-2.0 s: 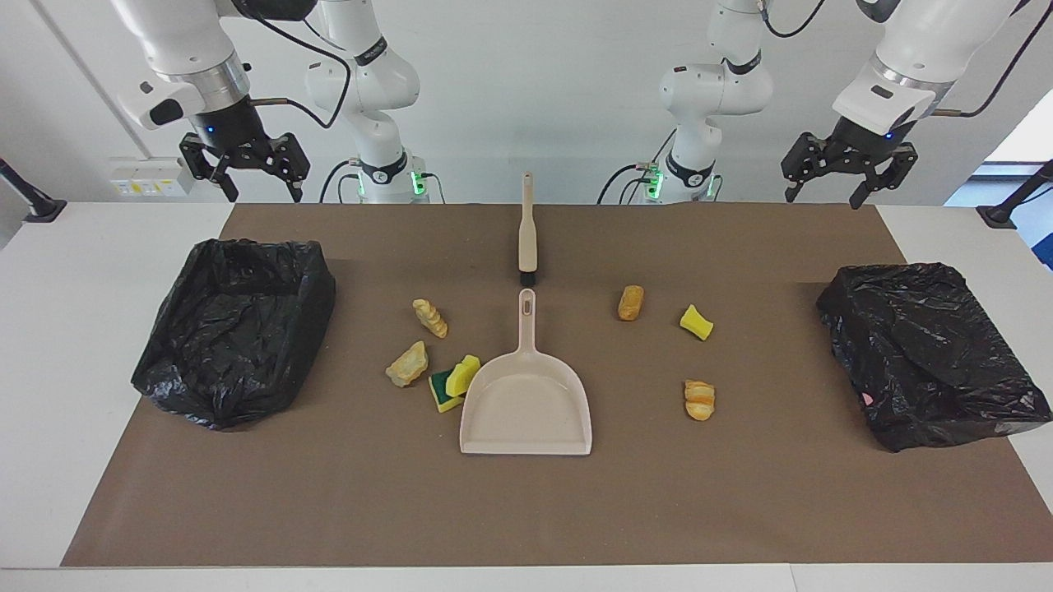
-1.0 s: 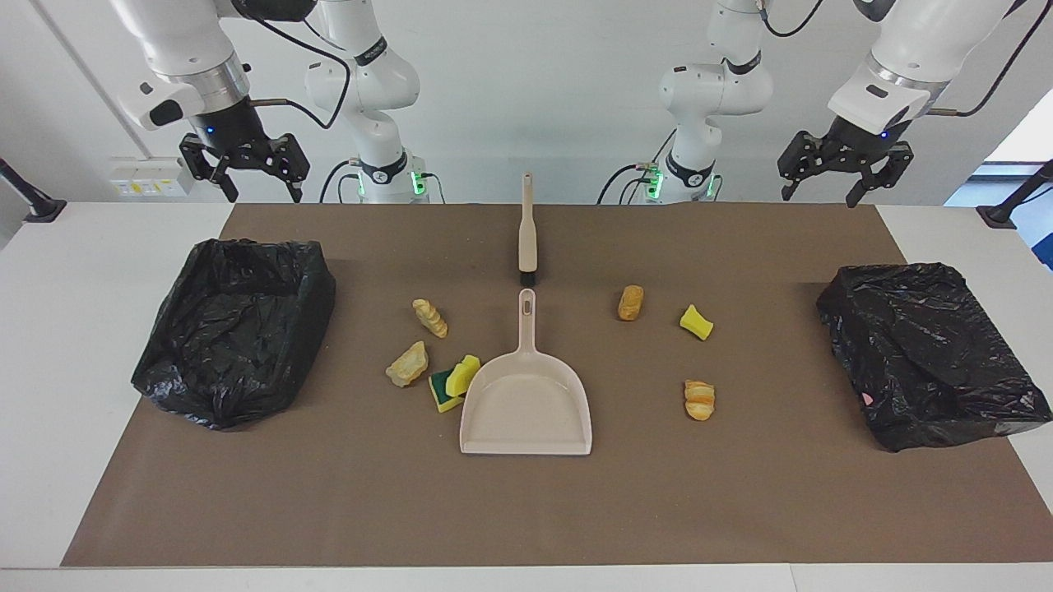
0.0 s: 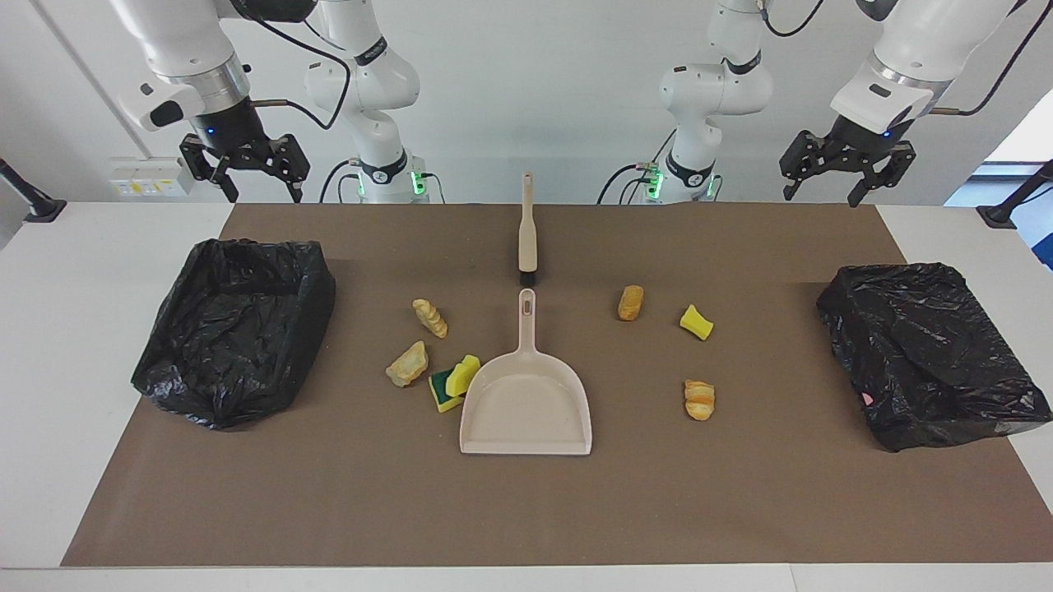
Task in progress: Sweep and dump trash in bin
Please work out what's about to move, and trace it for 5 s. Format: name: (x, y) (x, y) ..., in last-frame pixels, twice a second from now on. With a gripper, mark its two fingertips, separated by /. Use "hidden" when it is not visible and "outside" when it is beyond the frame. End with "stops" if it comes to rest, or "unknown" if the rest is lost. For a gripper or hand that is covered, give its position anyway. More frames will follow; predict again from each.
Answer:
beige hand brush with black bristles: (526, 233) (526, 233) (526, 233) (526, 233) (526, 233) (526, 233) (526, 233) (526, 233) (526, 233) hidden (589, 259)
robot's left gripper: (792, 196)/(852, 201) (789, 195)/(849, 200) (711, 190)/(768, 197) (601, 189)/(649, 198) (551, 193)/(594, 199) (524, 195)/(563, 201) (512, 195)/(549, 200) (512, 197)/(547, 200) (519, 203)/(535, 204) (542, 209)/(553, 209) (589, 218)/(600, 220)
robot's right gripper: (237, 199)/(296, 200) (237, 199)/(296, 200) (237, 199)/(296, 200) (241, 201)/(299, 201) (265, 207)/(323, 207) (306, 269)/(362, 273) (371, 332)/(423, 338) (440, 326)/(491, 325) (492, 330)/(540, 325) (504, 341)/(550, 334) (504, 328)/(548, 322)

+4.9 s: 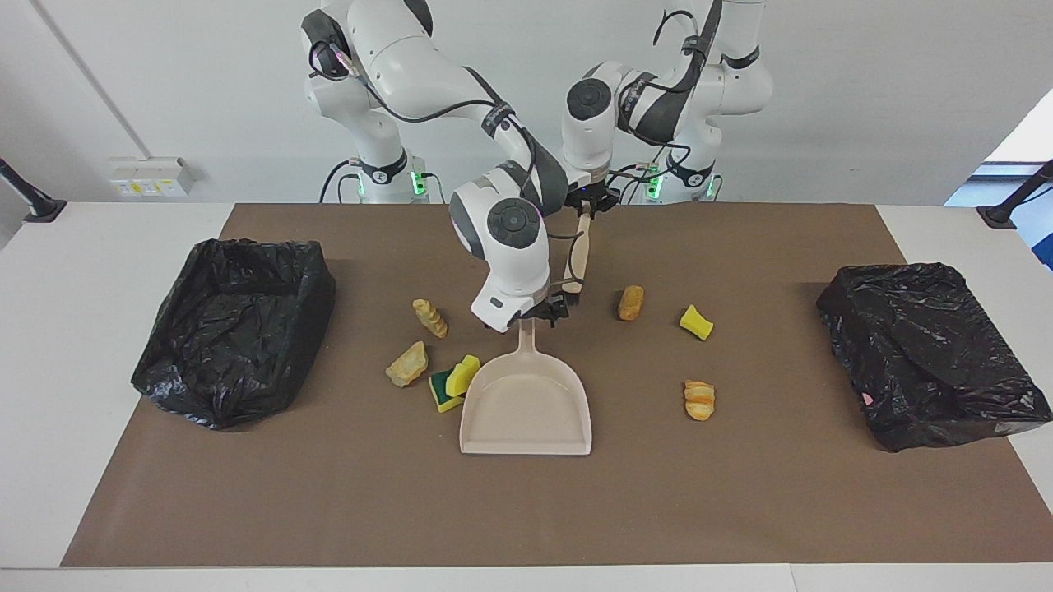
beige dustpan: (525, 390) (525, 390) (544, 391) (553, 349) (549, 327) (559, 320) (570, 318) (579, 322) stops
beige hand brush with black bristles: (577, 253) (622, 276) (668, 311) (691, 335) (735, 347) (752, 333) (755, 321) (739, 321) (688, 310) (619, 293) (613, 306)
brown bread roll: (630, 303) (632, 303) (679, 332) (676, 338) (677, 340) (678, 340) (678, 340) (678, 340) (656, 337) (596, 321) (577, 317)
yellow sponge piece with green backing: (696, 322) (696, 322) (707, 324) (709, 324) (709, 324) (709, 324) (709, 324) (706, 324) (658, 313) (619, 308) (602, 304)
robot's left gripper: (579, 215)/(590, 216) (625, 235)/(636, 237) (674, 269)/(685, 273) (695, 286)/(707, 291) (736, 301)/(749, 305) (739, 285)/(751, 286) (754, 281)/(765, 280) (723, 282)/(734, 281) (680, 271)/(692, 272) (616, 257)/(627, 258) (607, 258)/(619, 259)
robot's right gripper: (504, 331)/(549, 325) (511, 325)/(536, 322) (519, 323)/(535, 321) (485, 288)/(500, 280) (471, 289)/(480, 276) (487, 288)/(493, 275) (502, 291)/(507, 279) (510, 298)/(515, 286) stops

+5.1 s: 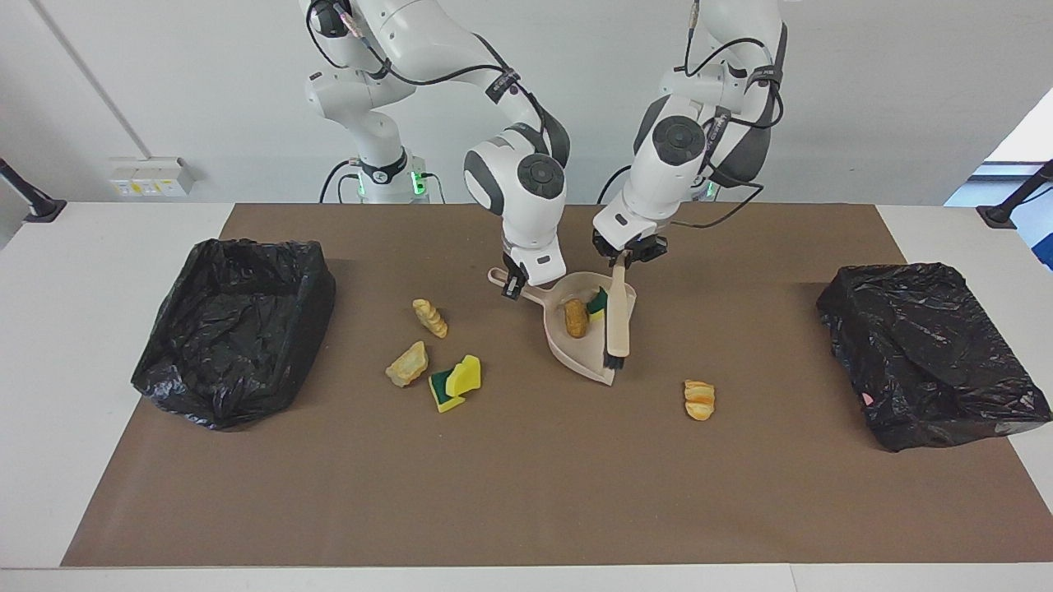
beige dustpan: (581, 322) (581, 324) (581, 324) (581, 324) (580, 324) (577, 326) (577, 326) (567, 326) (533, 325) (481, 323) (382, 319)
beige hand brush with black bristles: (617, 311) (687, 353) (740, 395) (735, 391) (693, 350) (656, 320) (645, 301) (655, 275) (638, 243) (600, 236) (575, 233)
brown bread roll: (576, 317) (576, 317) (576, 317) (576, 317) (575, 318) (569, 319) (559, 320) (548, 320) (510, 316) (457, 311) (360, 305)
yellow sponge piece with green backing: (599, 303) (601, 303) (601, 303) (601, 303) (600, 303) (595, 302) (589, 300) (580, 301) (548, 300) (500, 299) (407, 297)
orange striped croissant piece: (699, 400) (699, 400) (699, 400) (692, 391) (663, 363) (623, 336) (596, 328) (585, 329) (549, 331) (497, 331) (399, 329)
robot's left gripper: (613, 265)/(625, 266) (685, 307)/(697, 309) (753, 358)/(766, 362) (749, 341)/(761, 347) (712, 306)/(722, 313) (671, 278)/(681, 284) (646, 264)/(656, 269) (665, 226)/(677, 230) (628, 196)/(639, 197) (579, 202)/(590, 201) (561, 201)/(571, 200)
robot's right gripper: (513, 297)/(519, 285) (513, 297)/(519, 285) (513, 297)/(519, 285) (513, 297)/(519, 285) (513, 297)/(519, 285) (511, 297)/(516, 285) (511, 297)/(516, 285) (503, 295)/(509, 283) (459, 282)/(468, 271) (406, 270)/(419, 259) (334, 259)/(350, 249)

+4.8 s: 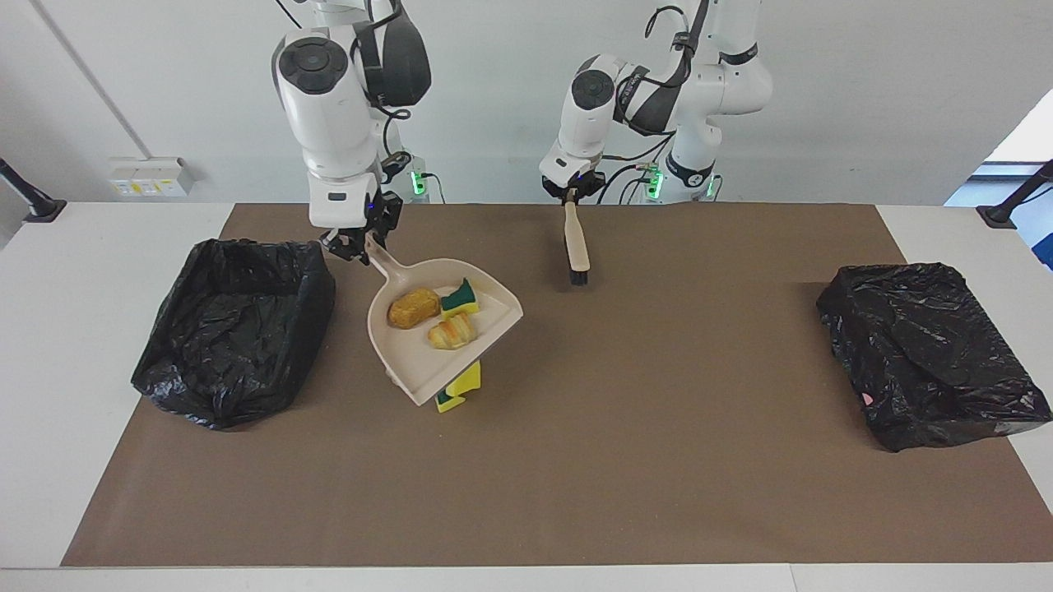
beige dustpan: (436, 321) (310, 316) (220, 295) (192, 278) (180, 275) (166, 280) (157, 288) (173, 283) (235, 276) (308, 290) (399, 316)
brown bread roll: (413, 307) (289, 303) (200, 281) (214, 288) (238, 302) (242, 306) (242, 306) (242, 306) (242, 306) hidden (242, 306)
yellow sponge piece with green backing: (459, 298) (339, 295) (250, 276) (234, 263) (231, 263) (217, 270) (211, 286) (228, 307) (253, 322) hidden (252, 324)
orange striped croissant piece: (452, 331) (328, 328) (240, 308) (243, 308) (261, 316) (263, 317) (263, 317) (263, 317) (263, 317) hidden (263, 317)
robot's left gripper: (562, 203)/(573, 202) (565, 201)/(575, 201) (567, 200)/(577, 200) (565, 199)/(578, 200) (556, 200)/(584, 204) (558, 226)/(597, 233) (610, 252)/(656, 258) (694, 234)/(748, 243) (766, 199)/(825, 209) (769, 197)/(829, 206) (784, 197)/(844, 205)
robot's right gripper: (366, 262)/(381, 251) (265, 257)/(282, 247) (133, 225)/(152, 216) (102, 215)/(117, 203) (92, 217)/(106, 204) (81, 218)/(95, 204) (86, 228)/(98, 213) (95, 221)/(107, 206) (158, 188)/(176, 178) (272, 200)/(293, 197) (371, 227)/(391, 226)

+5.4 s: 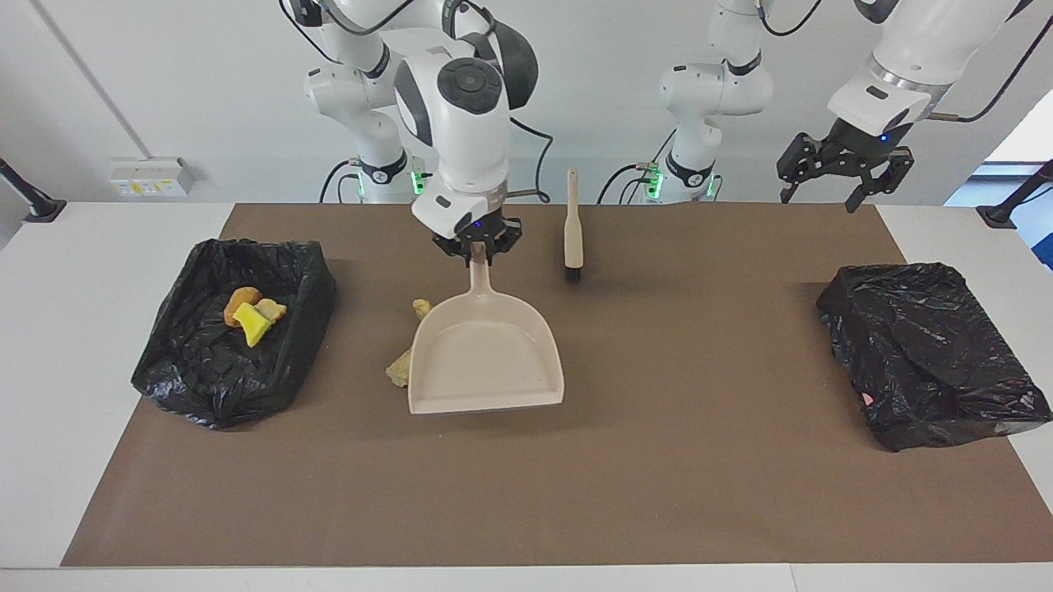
beige dustpan: (484, 342) (570, 375) (592, 392) stops
robot's left gripper: (789, 199)/(850, 207) (793, 199)/(854, 206) (795, 197)/(855, 204) (795, 197)/(856, 204) (776, 204)/(836, 211) (690, 267)/(747, 273) (608, 326)/(660, 326) (571, 337)/(619, 338) (565, 341)/(610, 342) (580, 347)/(601, 348) (602, 344)/(617, 347)
robot's right gripper: (476, 267)/(494, 266) (557, 306)/(574, 305) (576, 325)/(592, 324) (569, 329)/(606, 327) (536, 296)/(584, 295) (539, 224)/(583, 222) (548, 189)/(587, 189) (548, 193)/(585, 193) (555, 195)/(584, 195) (569, 200)/(579, 200) (560, 199)/(571, 199)

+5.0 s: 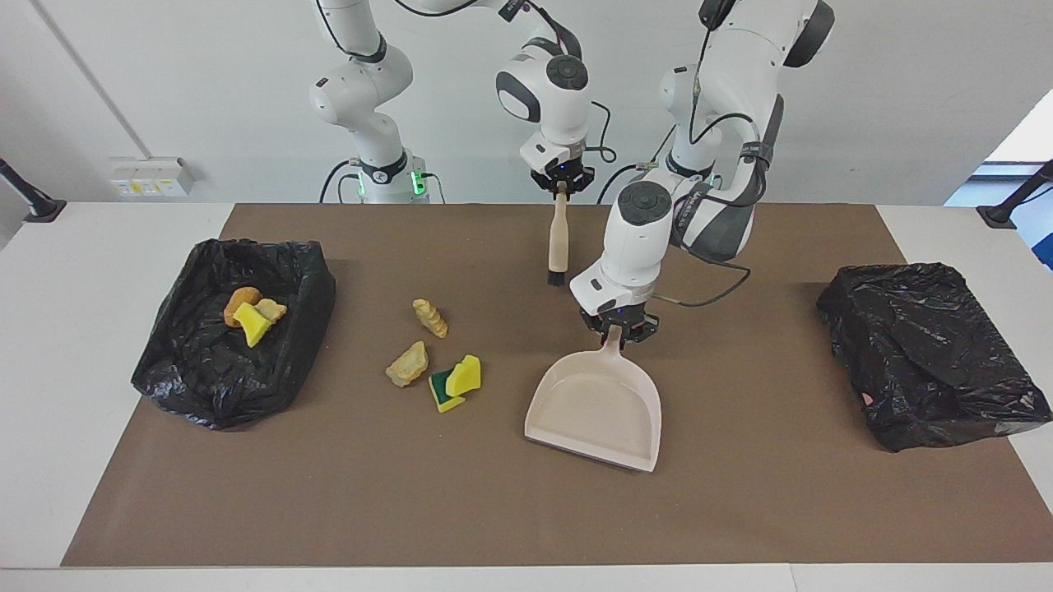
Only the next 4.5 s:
beige dustpan: (596, 400) (593, 400) (581, 390) (572, 367) (559, 345) (560, 331) stops
beige hand brush with black bristles: (558, 232) (495, 238) (424, 271) (380, 304) (373, 338) (417, 346) (479, 332) (485, 315) (418, 293) (387, 286)
pale bread chunk: (406, 363) (406, 363) (406, 363) (406, 363) (409, 363) (439, 357) (503, 342) (526, 336) stops
green-topped yellow sponge piece: (446, 391) (446, 391) (446, 391) (446, 391) (446, 391) (462, 389) (511, 380) (539, 371) stops
yellow sponge piece: (462, 375) (462, 375) (462, 375) (462, 375) (462, 375) (479, 377) (530, 377) (559, 364) stops
robot's left gripper: (604, 343)/(620, 347) (618, 344)/(633, 350) (621, 342)/(633, 352) (622, 331)/(630, 344) (609, 313)/(614, 325) (607, 299)/(612, 311) (611, 300)/(616, 312) (616, 303)/(622, 315) stops
robot's right gripper: (557, 198)/(568, 199) (497, 192)/(509, 194) (416, 226)/(429, 227) (369, 255)/(382, 255) (360, 291)/(373, 291) (403, 300)/(416, 300) (459, 286)/(471, 282) (483, 270)/(494, 266) (410, 240)/(423, 239) (376, 232)/(388, 233)

